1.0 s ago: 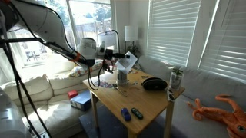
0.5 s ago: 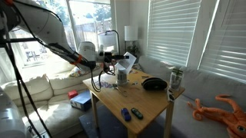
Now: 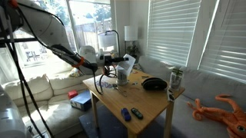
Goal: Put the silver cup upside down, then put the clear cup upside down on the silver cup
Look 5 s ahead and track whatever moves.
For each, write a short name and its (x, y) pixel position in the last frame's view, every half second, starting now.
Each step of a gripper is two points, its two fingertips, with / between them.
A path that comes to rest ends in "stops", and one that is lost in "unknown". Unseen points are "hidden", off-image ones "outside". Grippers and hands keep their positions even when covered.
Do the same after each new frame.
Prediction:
clear plastic cup: (126, 65) (129, 66) (131, 67) (131, 68) (130, 68) (128, 70) (127, 71) (126, 72) (123, 74) stops
silver cup: (122, 77) (124, 77) (126, 77) (127, 77) (126, 77) (126, 78) (126, 78) (126, 78) (124, 78) stops
gripper: (128, 59)/(125, 59) (129, 59)/(126, 60) (132, 62)/(130, 61) (132, 62)/(129, 62) (132, 64)/(128, 62) (130, 65)/(127, 63) (128, 67)/(125, 65) (127, 65)/(124, 62) (123, 73)/(120, 69) (121, 76)/(117, 72) (121, 71)/(117, 67)

